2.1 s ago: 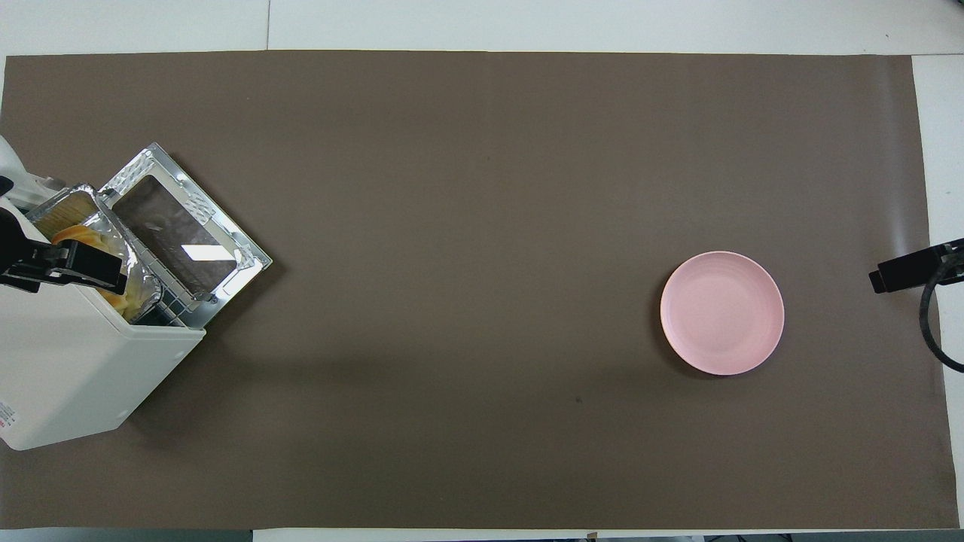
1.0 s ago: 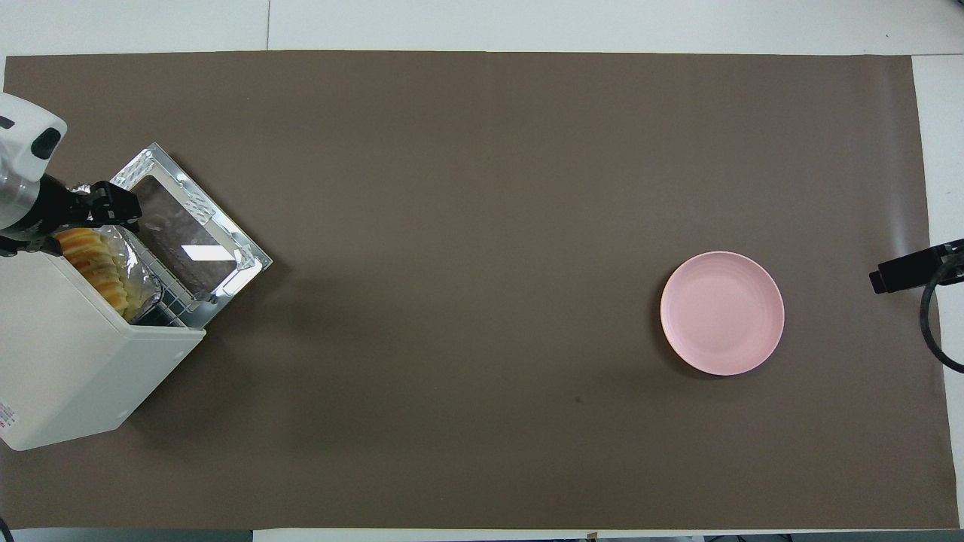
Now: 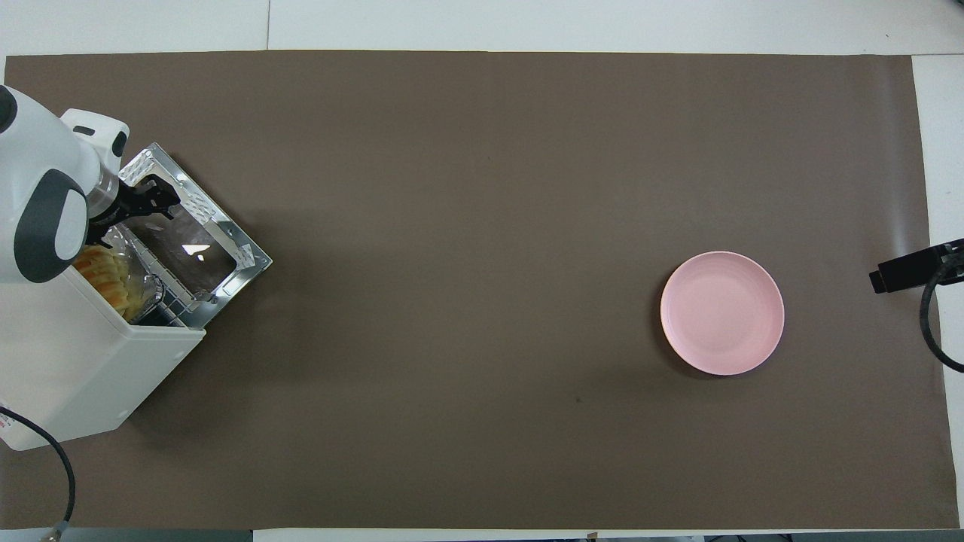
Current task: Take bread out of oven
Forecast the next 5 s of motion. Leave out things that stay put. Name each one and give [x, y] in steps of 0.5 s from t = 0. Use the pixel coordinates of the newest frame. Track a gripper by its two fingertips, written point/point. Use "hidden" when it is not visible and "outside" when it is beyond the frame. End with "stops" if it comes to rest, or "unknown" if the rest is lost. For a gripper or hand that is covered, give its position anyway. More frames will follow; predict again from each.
foil tray: [96, 260] [119, 258] [174, 251] [320, 250] [378, 266] [436, 281] stops
golden bread loaf: [93, 267] [111, 262] [168, 248] [320, 246] [375, 261] [430, 275] stops
robot's left gripper: [161, 212]/[103, 239] [161, 232]/[142, 241] [208, 207]/[204, 209] [375, 223]/[371, 224] [466, 275]/[463, 275] [489, 270]/[463, 270] [361, 212]/[293, 224] [184, 217]/[110, 236] [121, 254]/[41, 268] [105, 290]/[22, 301] [123, 295]/[41, 302]
robot's right gripper: [962, 265]/[879, 282] [962, 265]/[879, 282] [962, 268]/[879, 285] [962, 276]/[881, 293] [962, 279]/[879, 296] [962, 282]/[881, 298] [926, 281]/[846, 301] [759, 284]/[684, 296] [616, 280]/[551, 280] [538, 273]/[478, 267] [520, 262]/[465, 257]

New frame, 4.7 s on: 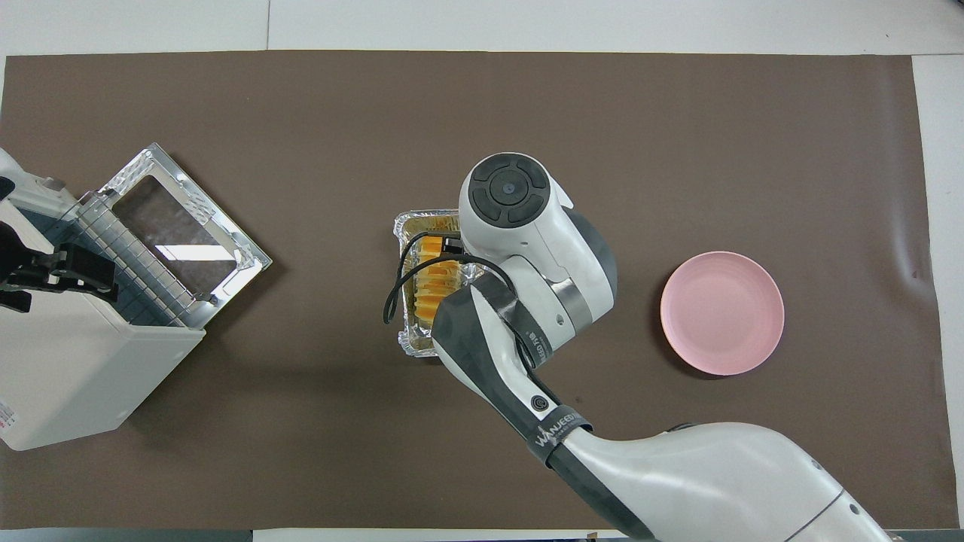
foil tray: [443, 283] [443, 283] [443, 282] [450, 273] [510, 228] [636, 184] [668, 176] [691, 170] stops
golden bread loaf: [437, 277] [437, 277] [438, 276] [446, 268] [506, 224] [628, 184] [656, 175] [676, 169] stops
robot's left gripper: [106, 292]/[24, 302] [124, 295]/[43, 302] stops
robot's right gripper: [523, 263]/[466, 257] [520, 268]/[467, 264] [498, 275]/[480, 275] [487, 274]/[486, 274] [563, 216]/[561, 216] [678, 176]/[677, 176] [722, 155]/[721, 155] [736, 160]/[724, 162] [749, 166]/[694, 176] [737, 159]/[682, 169] [706, 166]/[653, 176]

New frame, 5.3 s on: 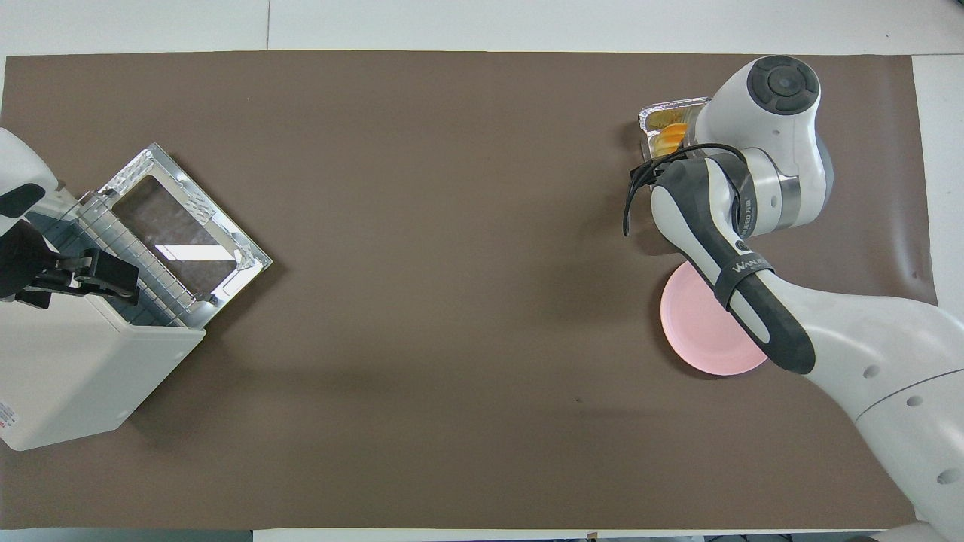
golden bread loaf: [676, 169] [679, 169] [679, 169] [679, 169] [681, 169] [701, 182] [733, 231] [732, 296] [720, 311] stops
robot's right gripper: [703, 170]/[651, 182] [715, 165]/[661, 176] [721, 164]/[667, 175] [711, 170]/[660, 181] [690, 176]/[675, 179] [708, 191]/[702, 192] [745, 242]/[739, 243] [739, 317]/[733, 318] [723, 321]/[717, 322] [732, 317]/[705, 320] [780, 295]/[719, 302]

